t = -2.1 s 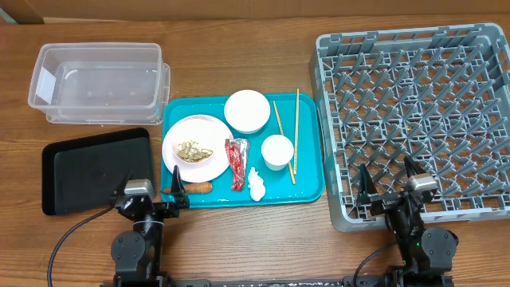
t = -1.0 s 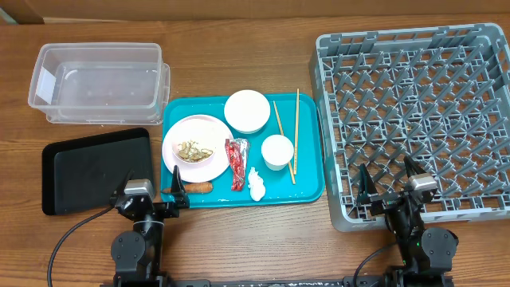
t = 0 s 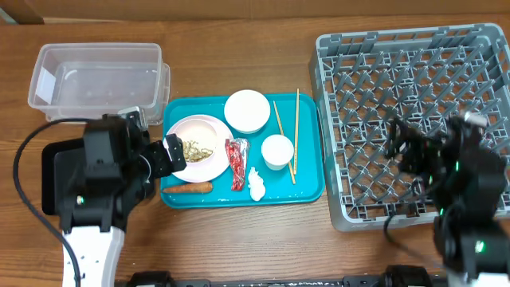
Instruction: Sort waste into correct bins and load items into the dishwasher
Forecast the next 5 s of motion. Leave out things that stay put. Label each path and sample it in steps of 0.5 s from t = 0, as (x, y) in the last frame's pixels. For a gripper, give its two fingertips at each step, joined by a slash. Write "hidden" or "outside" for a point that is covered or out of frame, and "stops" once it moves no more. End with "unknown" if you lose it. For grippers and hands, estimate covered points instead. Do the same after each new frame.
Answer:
red and silver wrapper: (237, 163) (237, 163) (237, 163) (225, 120) (182, 57) (134, 55) (136, 81) (137, 92) stops
crumpled white napkin: (256, 185) (256, 185) (256, 185) (257, 185) (258, 186) (258, 186) (258, 186) (257, 185) (253, 173) (251, 160) hidden
robot's left gripper: (139, 154)/(180, 143) (217, 158)/(254, 160) (227, 173)/(249, 172) (240, 178)/(240, 178) (173, 89)/(173, 89) (126, 89)/(145, 79) (233, 167)/(260, 167) (248, 186)/(264, 191) (253, 189)/(254, 189) (209, 111)/(209, 111) (113, 84)/(131, 75)

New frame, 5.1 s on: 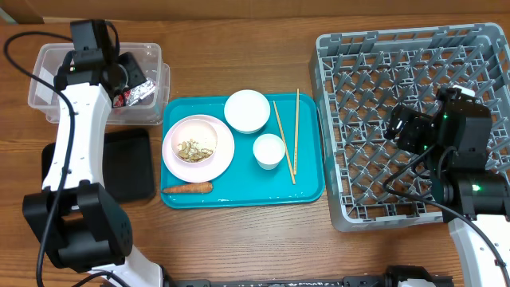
white cup: (269, 151) (269, 151) (269, 146) (288, 107) (317, 94) (323, 99) (349, 87) (426, 120) (470, 157) (474, 170) (475, 169)
robot's left gripper: (124, 81)/(142, 72) (237, 135)/(252, 135) (257, 156)/(257, 156) (268, 84)/(268, 84) (308, 100)/(308, 100) (311, 102)/(311, 102) (266, 106)/(280, 100) (192, 80)/(214, 73) (189, 80)/(212, 73) (188, 81)/(213, 73) (156, 109)/(196, 95)
robot's right gripper: (394, 112)/(437, 126) (394, 112)/(438, 126) (394, 113)/(437, 127) (356, 86)/(383, 85) (332, 113)/(330, 95) (332, 110)/(330, 98) (339, 91)/(344, 87) (436, 104)/(455, 119) (490, 150)/outside (460, 142)/(493, 173) (308, 60)/(345, 56)

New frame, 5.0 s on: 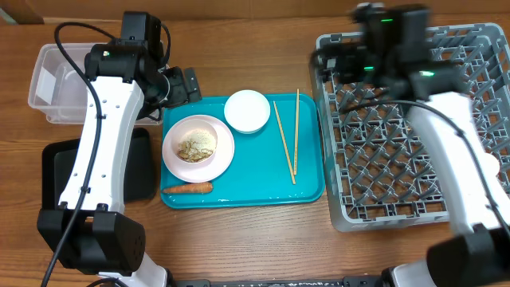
white bowl: (247, 111) (247, 111) hidden hidden hidden (501, 70) (472, 75) (453, 78) stops
wooden chopstick: (296, 132) (296, 132) (296, 132) (296, 132) (296, 132) (296, 132) (296, 132) (296, 132) (296, 132) (297, 120) (330, 103)
robot's left gripper: (156, 109)/(196, 95) (147, 113)/(188, 98) stops
robot's right gripper: (308, 60)/(345, 56) (262, 114)/(275, 112) (276, 117)/(276, 117) outside outside outside (436, 82)/(456, 88) (289, 101)/(314, 96) (292, 136)/(310, 132) (303, 143)/(304, 143) (335, 94)/(336, 94)

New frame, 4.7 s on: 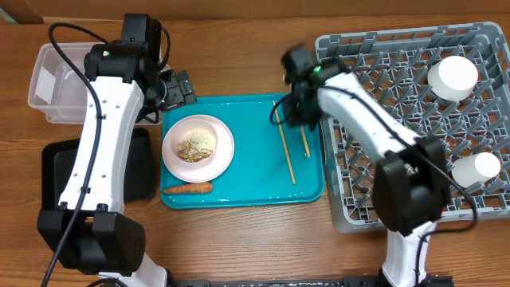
wooden chopstick: (297, 112) (352, 97) (342, 144) hidden hidden hidden hidden hidden hidden hidden hidden
wooden chopstick: (284, 142) (284, 142) (284, 142) (284, 142) (284, 142) (285, 142) (287, 141) (289, 142) (290, 144) (290, 145) (290, 133)
robot's right gripper: (301, 121)/(301, 121) (353, 113)/(354, 113) (339, 148)/(347, 147) (320, 92)/(340, 88) (279, 134)/(299, 126) (288, 161)/(305, 156) (294, 158)/(298, 157) (299, 160)/(299, 160) (286, 128)/(298, 124) (286, 158)/(298, 154) (292, 157)/(293, 157)

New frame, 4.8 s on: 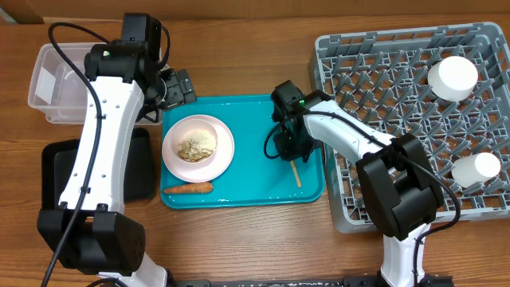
wooden chopstick: (288, 146) (295, 115) hidden hidden hidden hidden hidden hidden hidden hidden hidden
robot's left gripper: (148, 113)/(188, 97) (148, 113)/(188, 97) (147, 113)/(188, 97) (148, 112)/(188, 97) (154, 112)/(194, 98) (186, 137)/(225, 128) (203, 142)/(230, 135) (210, 144)/(228, 140) (213, 139)/(228, 135) (217, 135)/(227, 133) (220, 137)/(221, 137)
robot's right gripper: (290, 156)/(294, 155) (293, 147)/(293, 147) (347, 115)/(347, 115) (339, 140)/(349, 139) (355, 96)/(367, 96) (393, 93)/(404, 96) (393, 94)/(404, 97) stops

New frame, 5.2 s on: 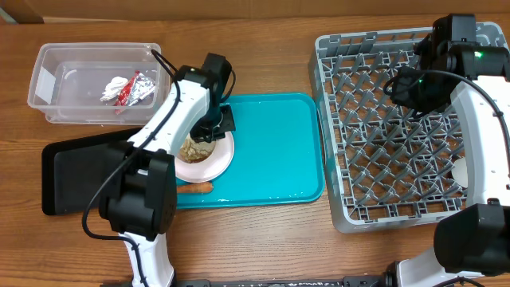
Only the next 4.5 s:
small pink bowl: (194, 141) (180, 139) (160, 143) (141, 135) (131, 147) (129, 157) (127, 154) (122, 149) (122, 151) (140, 146)
rice and food scraps: (196, 148) (182, 144) (161, 144) (136, 143) (121, 160) (122, 177) (123, 182) stops
robot's left gripper: (218, 139)/(218, 139) (202, 133)/(202, 133) (175, 127)/(175, 127) (147, 120)/(147, 120) (131, 139)/(131, 139) (119, 146)/(118, 146) (114, 142)/(114, 141) (110, 138)/(110, 138) (113, 142)/(113, 141) (135, 140)/(135, 140)

